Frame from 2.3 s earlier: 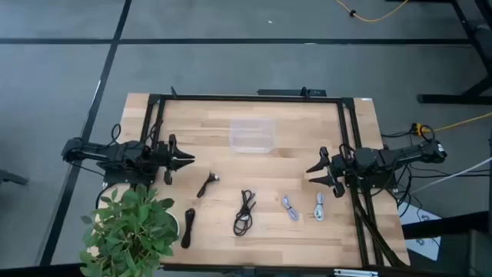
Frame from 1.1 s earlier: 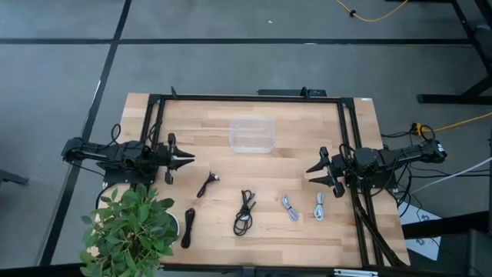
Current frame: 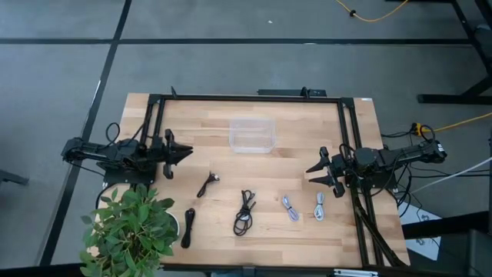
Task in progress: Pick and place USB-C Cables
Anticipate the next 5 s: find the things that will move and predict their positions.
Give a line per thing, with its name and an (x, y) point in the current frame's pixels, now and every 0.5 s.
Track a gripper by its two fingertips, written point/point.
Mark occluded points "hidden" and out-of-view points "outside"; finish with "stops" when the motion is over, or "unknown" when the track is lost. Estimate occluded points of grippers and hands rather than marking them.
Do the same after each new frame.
robot's left gripper: (193, 149)/(193, 151) (193, 151)/(193, 154) (193, 145)/(193, 147) (188, 147)/(188, 150) (190, 149)/(191, 151) (192, 156)/(194, 158) (194, 178)/(196, 179) (207, 184)/(209, 186) (208, 184)/(210, 186) (207, 183)/(210, 185) (209, 188)/(213, 193)
robot's right gripper: (309, 180)/(306, 172) (314, 172)/(311, 164) (317, 170)/(313, 162) (314, 162)/(312, 154) (314, 159)/(312, 151) (312, 160)/(311, 152) (309, 163)/(308, 156) (307, 165)/(307, 157) stops

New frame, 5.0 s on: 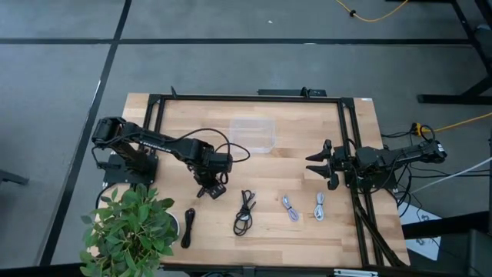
thick black bundled cable: (188, 228) (188, 228) (188, 228) (188, 228) (187, 230) (186, 232) (187, 231) (188, 229) (213, 196) (238, 163) hidden
robot's left gripper: (209, 188)/(213, 193) (208, 192)/(213, 195) (195, 206)/(201, 209) (188, 211)/(193, 214) (188, 217)/(193, 220) (186, 222)/(191, 225) (190, 222)/(192, 223) (196, 218)/(196, 218) (211, 202)/(211, 202) (243, 155)/(243, 155) (256, 123)/(256, 123)

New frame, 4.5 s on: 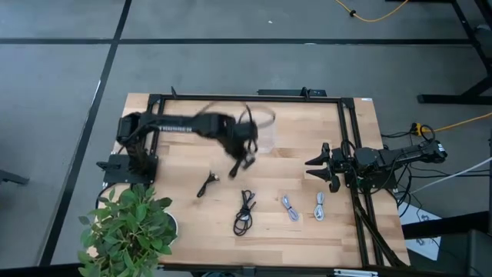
thick black bundled cable: (238, 163) hidden hidden (257, 143) stops
robot's left gripper: (243, 155)/(243, 155) (256, 123)/(256, 123) (257, 129)/(257, 130) (255, 124)/(256, 128) (248, 138)/(249, 142) (249, 154)/(250, 159) (224, 143)/(226, 149) (215, 137)/(218, 142) (210, 139)/(212, 144) (196, 148)/(200, 151) (198, 147)/(202, 151)

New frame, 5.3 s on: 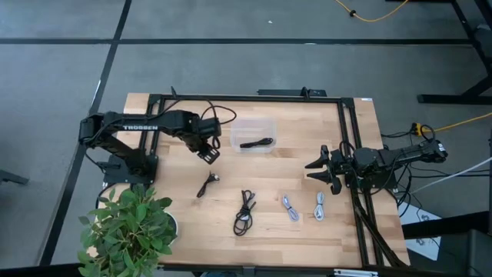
robot's left gripper: (203, 151)/(207, 155) (206, 163)/(210, 166) (206, 169)/(210, 173) (205, 180)/(209, 184) (204, 186)/(208, 190) (204, 189)/(206, 191) (208, 183)/(209, 184) (203, 180)/(204, 182) (200, 179)/(203, 184) (203, 181)/(207, 187) (214, 176)/(215, 177)

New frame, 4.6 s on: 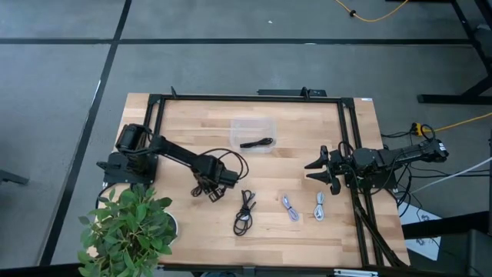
small black bundled cable: (204, 185) hidden hidden hidden (254, 134) stops
robot's left gripper: (203, 180)/(207, 186) (219, 171)/(220, 172) (259, 116)/(259, 117) (258, 130)/(258, 131) (258, 128)/(258, 134) (230, 142)/(229, 149) (210, 136)/(209, 142) (221, 136)/(221, 142) (207, 134)/(208, 139) (209, 133)/(210, 138) (211, 132)/(212, 138)
robot's right gripper: (306, 176)/(305, 168) (306, 176)/(305, 168) (306, 176)/(305, 168) (306, 176)/(305, 168) (306, 176)/(305, 168) (306, 176)/(305, 168) (306, 176)/(304, 168) (327, 170)/(321, 164) (316, 180)/(323, 178) (317, 194)/(325, 193) (317, 200)/(325, 201)

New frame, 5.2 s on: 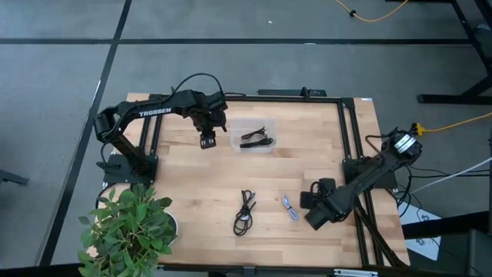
white bundled cable: hidden hidden hidden hidden (274, 112) hidden (247, 128) stops
robot's left gripper: (212, 133)/(213, 139) (213, 136)/(214, 141) (213, 136)/(214, 142) (216, 135)/(217, 141) (213, 139)/(213, 145) (214, 133)/(215, 139) (215, 132)/(215, 139) (215, 132)/(215, 138) (215, 132)/(215, 138) (215, 132)/(215, 139) (230, 127)/(230, 133)
robot's right gripper: (317, 201)/(326, 202) (315, 203)/(322, 204) (310, 186)/(312, 186) (306, 117)/(309, 116) (271, 114)/(272, 112) (255, 125)/(256, 123) (246, 131)/(247, 123) (277, 148)/(281, 141) (295, 179)/(301, 173) (317, 180)/(322, 173) (323, 192)/(329, 185)

